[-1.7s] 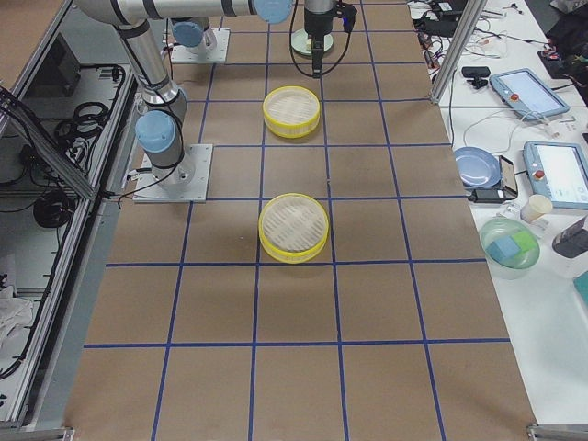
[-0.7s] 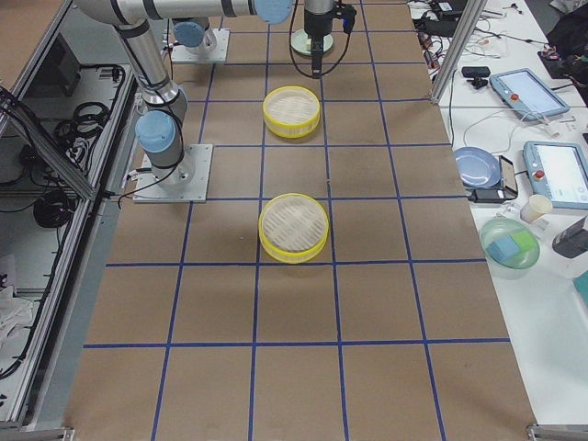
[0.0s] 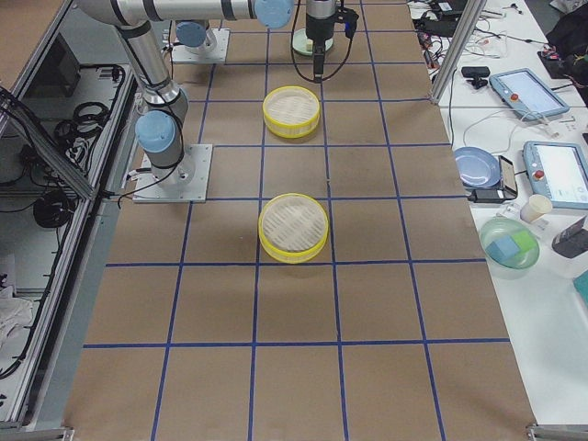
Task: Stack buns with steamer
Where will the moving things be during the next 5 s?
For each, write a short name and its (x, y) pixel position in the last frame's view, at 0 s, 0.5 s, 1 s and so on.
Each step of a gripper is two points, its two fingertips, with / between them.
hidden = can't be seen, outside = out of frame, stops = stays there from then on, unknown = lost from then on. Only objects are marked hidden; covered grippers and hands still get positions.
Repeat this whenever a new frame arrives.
yellow steamer tray: (293, 228) (293, 228) (293, 228) (293, 228) (293, 228) (292, 229) (290, 230) (292, 219) (302, 183) (311, 147) (312, 129)
left gripper: (318, 83)/(318, 78) (320, 93)/(320, 88) (322, 103)/(322, 98) (318, 134)/(320, 128) (308, 185)/(313, 179) (304, 217)/(307, 212) (302, 246)/(301, 241) (302, 253)/(300, 247) (307, 214)/(307, 209) (312, 175)/(315, 170) (312, 155)/(315, 150)

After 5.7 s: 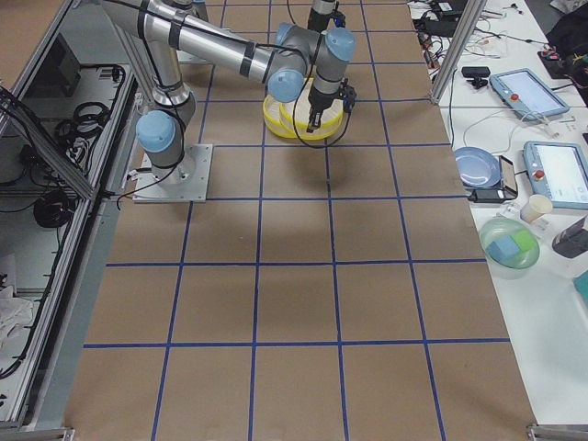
yellow steamer tray: (311, 108) (303, 103) (296, 98) stops
left gripper: (310, 132)/(312, 128) (303, 125)/(306, 121) (297, 118)/(299, 114) (295, 118)/(297, 114) (298, 115)/(300, 109) (309, 103)/(311, 97) (320, 90)/(321, 85) (321, 85)/(321, 80) (318, 82)/(318, 77) (314, 79)/(314, 75) (313, 77)/(313, 72)
right gripper: (313, 42)/(313, 36) (317, 32)/(317, 26) (322, 22)/(322, 16) (321, 21)/(321, 16) (320, 23)/(320, 17) outside outside outside outside (296, 72)/(296, 65) (296, 72)/(296, 65)

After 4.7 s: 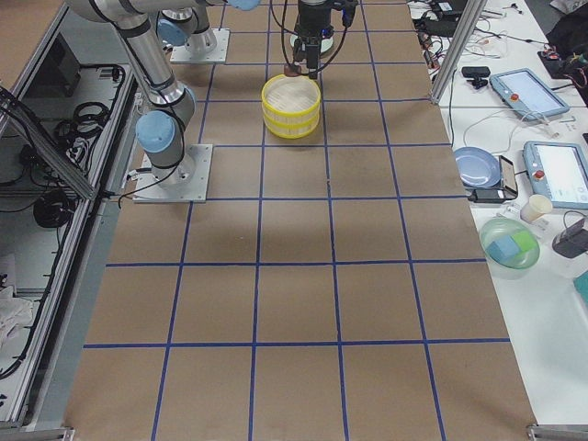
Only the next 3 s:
brown bun: (292, 70) (293, 81) (294, 88) stops
left gripper: (312, 78)/(312, 74) (313, 76)/(313, 71) (312, 73)/(312, 68) (306, 67)/(306, 63) (313, 68)/(313, 63) (320, 69)/(320, 64) (323, 70)/(323, 64)
right gripper: (296, 72)/(296, 65) (296, 73)/(296, 65) (299, 68)/(299, 59) (307, 51)/(307, 43) outside outside outside

